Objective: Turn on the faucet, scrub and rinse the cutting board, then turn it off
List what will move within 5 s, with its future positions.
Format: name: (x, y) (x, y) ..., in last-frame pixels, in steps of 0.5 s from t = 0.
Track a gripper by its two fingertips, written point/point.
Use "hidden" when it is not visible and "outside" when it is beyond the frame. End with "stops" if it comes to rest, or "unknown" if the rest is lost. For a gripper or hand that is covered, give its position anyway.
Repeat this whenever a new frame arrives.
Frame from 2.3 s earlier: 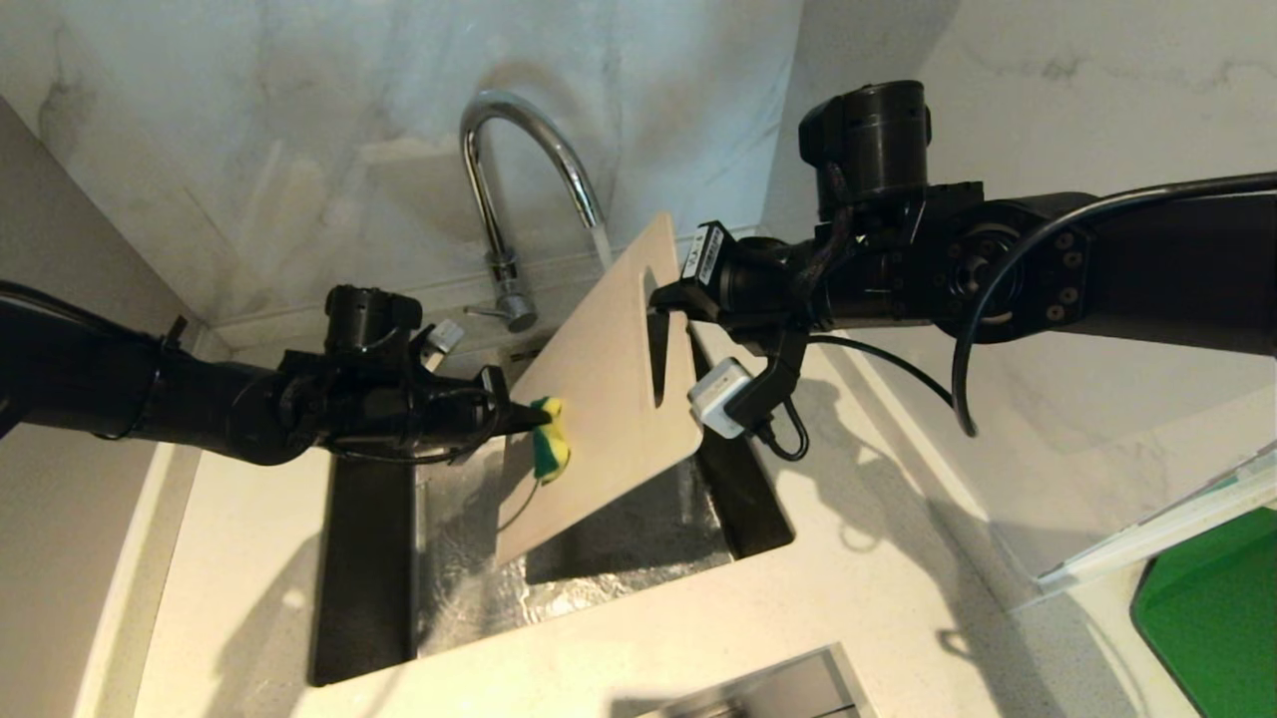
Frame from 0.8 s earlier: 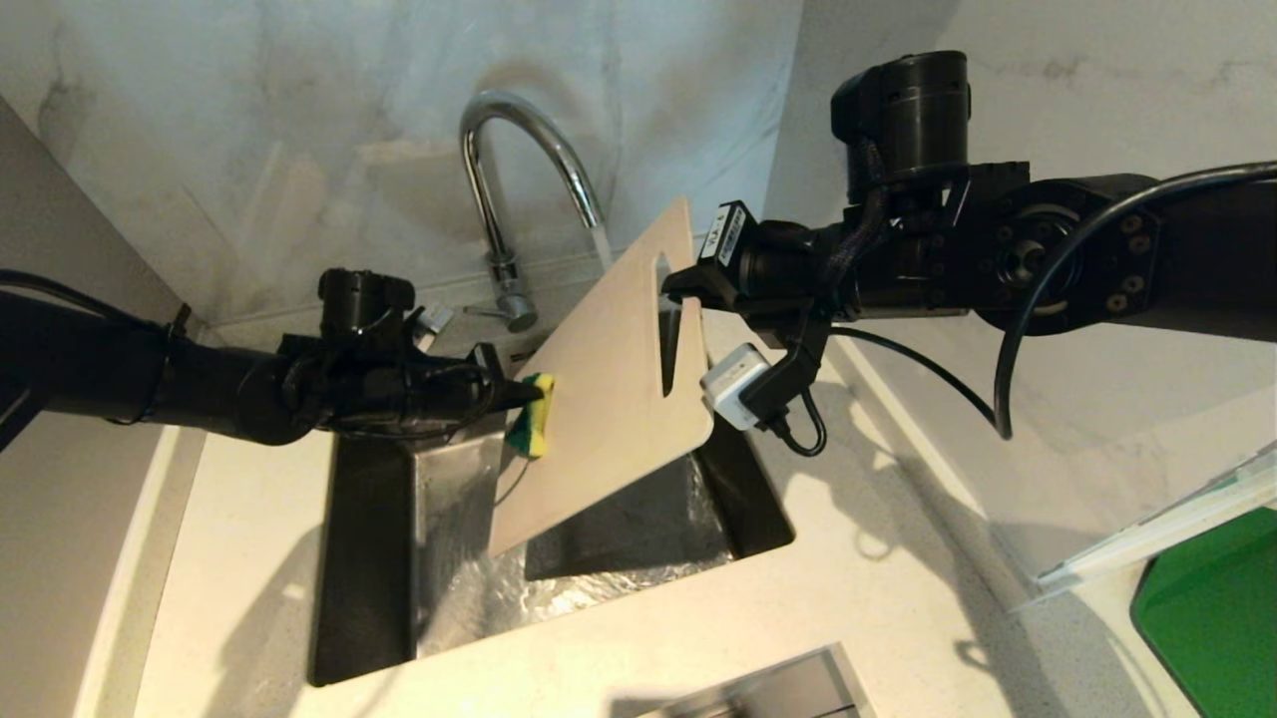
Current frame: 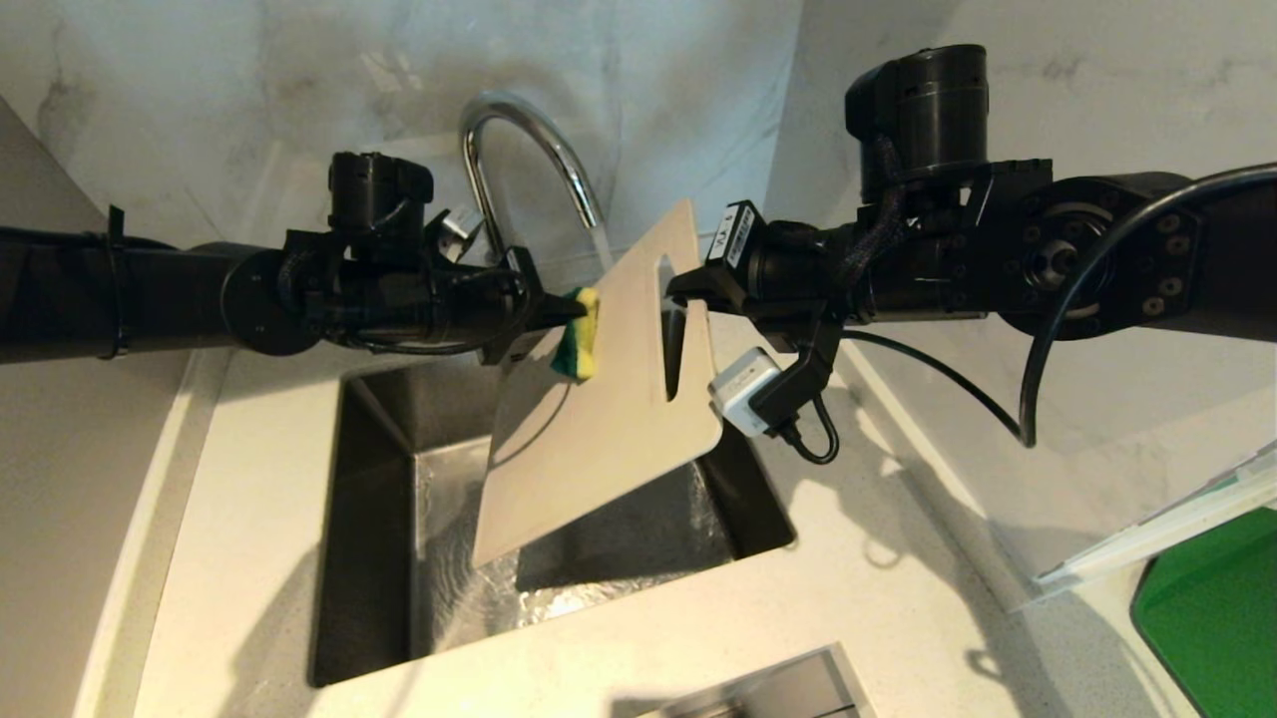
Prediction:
beige cutting board: (601, 391) (604, 388) (607, 385) (605, 382) (603, 367) (611, 361) (620, 362) (620, 364) (620, 370) (636, 380) (699, 408)
yellow and green sponge: (577, 335) (572, 375) (567, 415) (527, 451) (461, 484) (450, 494) (501, 475) (520, 435) (508, 386) (395, 345) (332, 350)
robot's left gripper: (577, 320)/(577, 319) (585, 379)/(586, 378) (576, 409)/(577, 408) (516, 440)/(517, 439) (446, 475)/(446, 475) (439, 485)/(440, 484) (506, 458)/(506, 457) (543, 433)/(544, 432) (531, 369)/(532, 368) (388, 321)/(389, 320) (322, 337)/(322, 336)
robot's right gripper: (678, 295)/(675, 292) (680, 291)/(677, 287) (678, 285)/(675, 282) (679, 287)/(677, 283) (682, 268)/(679, 264) (695, 262)/(692, 258) (701, 265)/(698, 261) (701, 266)/(698, 262) (702, 269)/(699, 264) (731, 281)/(729, 276) (825, 301)/(823, 295)

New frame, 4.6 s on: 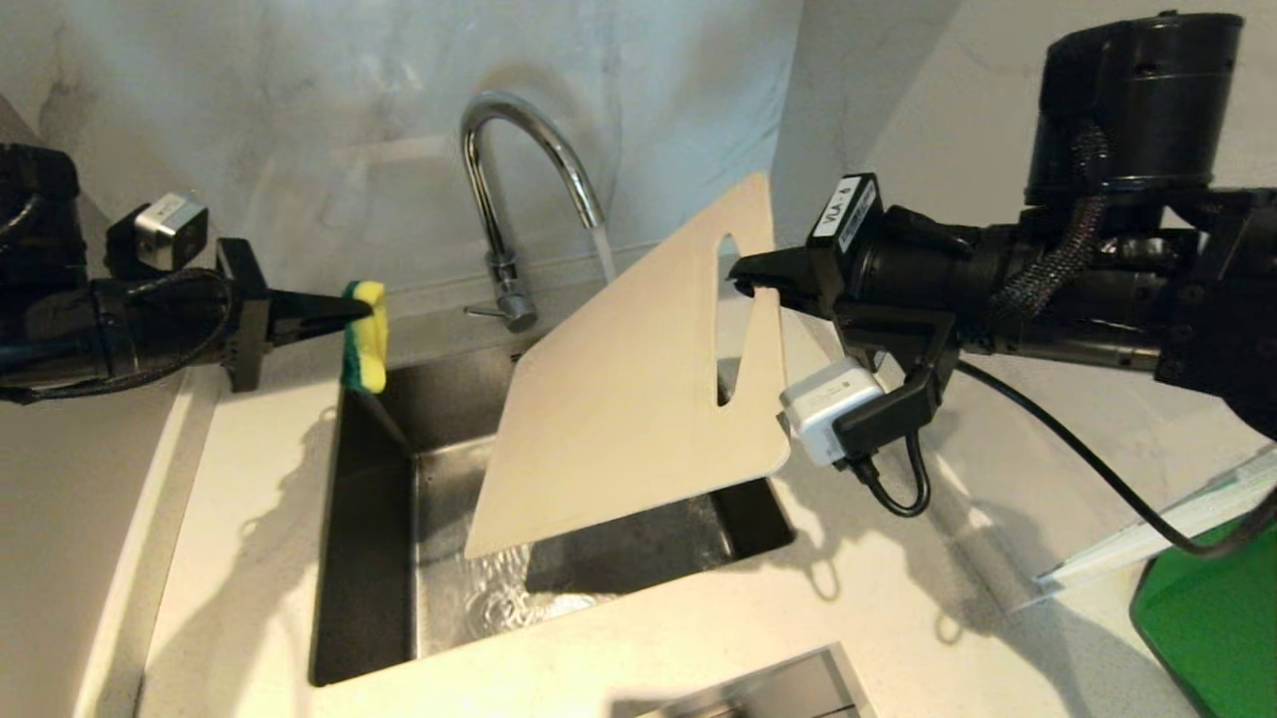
beige cutting board: (641, 383) (713, 415) (776, 433) (841, 452) (887, 446) (932, 439) (946, 441) (920, 453) (910, 462) (887, 481) (882, 482)
yellow and green sponge: (365, 337) (324, 354) (318, 370) (314, 381) (319, 387) (324, 393) (329, 397) (336, 396) (346, 391) (355, 383) (364, 389)
robot's left gripper: (362, 324)/(363, 323) (319, 340)/(320, 339) (318, 362)/(318, 361) (310, 367)/(311, 366) (311, 369)/(312, 367) (318, 378)/(318, 377) (327, 382)/(328, 380) (333, 381)/(333, 379) (344, 378)/(345, 376) (353, 368)/(353, 366) (363, 375)/(363, 373)
robot's right gripper: (744, 280)/(741, 276) (842, 308)/(840, 303) (929, 335)/(928, 329) (1003, 363)/(1003, 356) (1106, 397)/(1108, 389) (1137, 379)/(1139, 372) (1098, 424)/(1099, 417) (1068, 432)/(1069, 426) (1069, 457)/(1069, 451) (1063, 487)/(1064, 481) (1074, 491)/(1075, 485)

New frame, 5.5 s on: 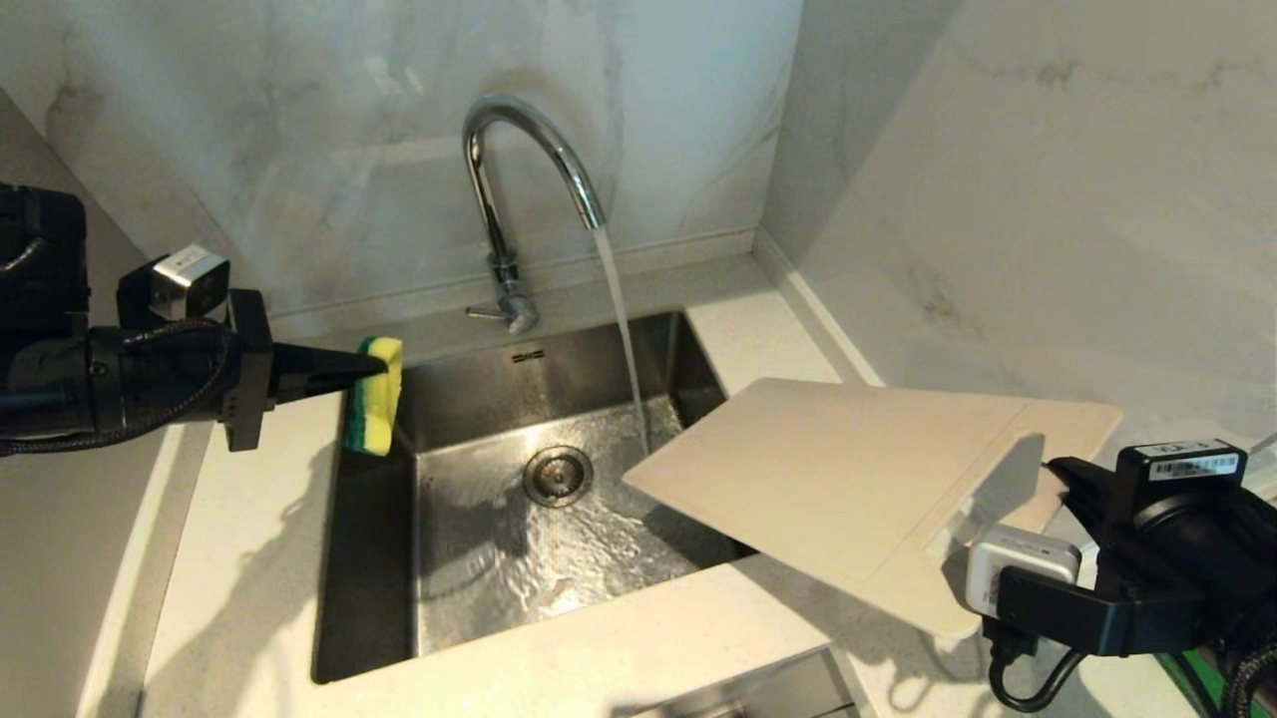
beige cutting board: (878, 481) (891, 471) (905, 461) (914, 451) (904, 440) (895, 429) (887, 423) (890, 420) (863, 418) (823, 417) (792, 426)
yellow and green sponge: (373, 395) (382, 395) (390, 395) (398, 395) (404, 395) (409, 395) (410, 394) (413, 390) (419, 389) (425, 390) (429, 391)
robot's left gripper: (374, 380)/(375, 378) (392, 383)/(392, 381) (395, 383)/(395, 381) (396, 380)/(397, 379) (398, 376)/(399, 374) (409, 381)/(409, 380) (409, 379)/(410, 378) (413, 372)/(413, 371) (417, 379)/(417, 377) (423, 371)/(423, 370) (427, 376)/(428, 375)
robot's right gripper: (1076, 477)/(1077, 471) (1068, 463)/(1069, 457) (1083, 446)/(1085, 440) (1093, 431)/(1094, 425) (1095, 419)/(1097, 412) (1062, 410)/(1063, 404) (1027, 400)/(1028, 393) (1031, 400)/(1032, 394) (1003, 413)/(1004, 406) (966, 432)/(967, 426) (929, 480)/(930, 476)

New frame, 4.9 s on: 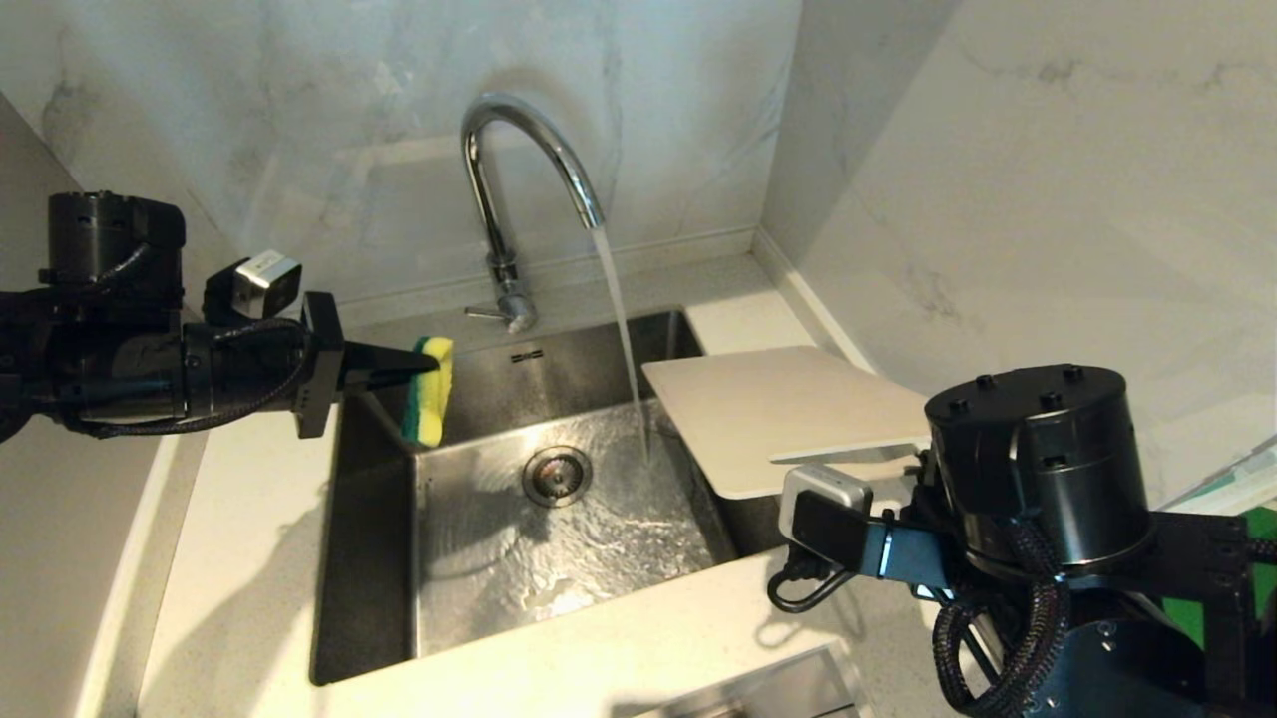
beige cutting board: (794, 417) (786, 449) (777, 482) (774, 495) stops
robot's left gripper: (427, 376)/(427, 375) (428, 375)/(428, 373) (430, 375)/(431, 373) (429, 371)/(430, 370) (428, 375)/(428, 374) (427, 390)/(427, 388) stops
robot's right gripper: (932, 470)/(933, 465) (923, 544)/(924, 539) (898, 611)/(899, 609) (886, 659)/(886, 657) (868, 640)/(869, 638) (829, 618)/(830, 616) (802, 584)/(803, 583) (757, 520)/(759, 519) (728, 475)/(729, 474) stops

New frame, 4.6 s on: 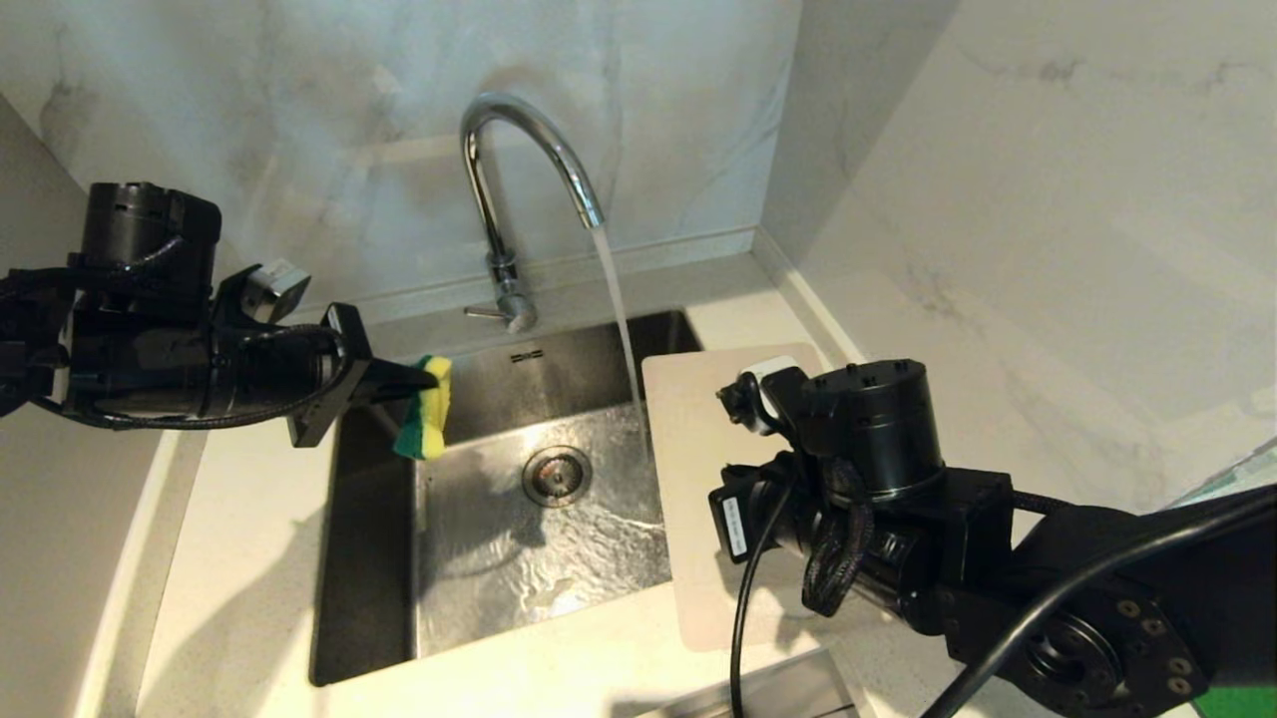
yellow and green sponge: (423, 407) (421, 414) (384, 437) (339, 464) (305, 481) (276, 489) (281, 491) (283, 495) (283, 500) (276, 521) (263, 552)
robot's left gripper: (425, 393)/(426, 392) (424, 398)/(425, 397) (387, 421)/(388, 421) (335, 449)/(337, 449) (310, 464)/(311, 464) (286, 473)/(287, 473) (290, 476)/(292, 475) (292, 486)/(293, 485) (294, 482)/(295, 482) (296, 495)/(297, 494) (277, 537)/(278, 536)
robot's right gripper: (732, 477)/(734, 476) (730, 473)/(731, 473) (733, 477)/(734, 477) (733, 479)/(735, 478) (735, 479)/(736, 478) (868, 432)/(870, 431) (1159, 459)/(1162, 459) outside outside outside outside

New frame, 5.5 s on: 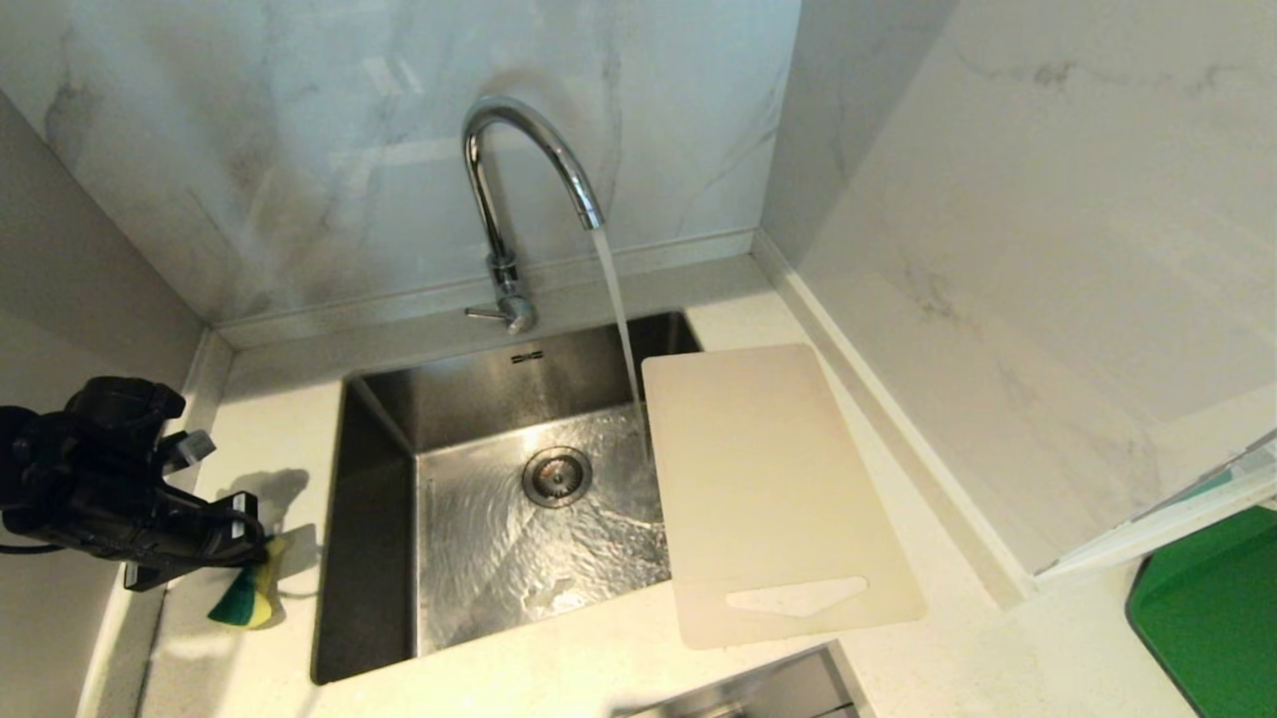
robot's left gripper: (258, 565)/(259, 565) (227, 580)/(274, 559) (256, 492)/(305, 468) (444, 336)/(445, 336) (510, 328)/(511, 328) (525, 333)/(526, 332) (516, 327)/(517, 327) (498, 316)/(499, 316) (489, 310)/(490, 310) (479, 305)/(480, 305) (476, 304)/(477, 303)

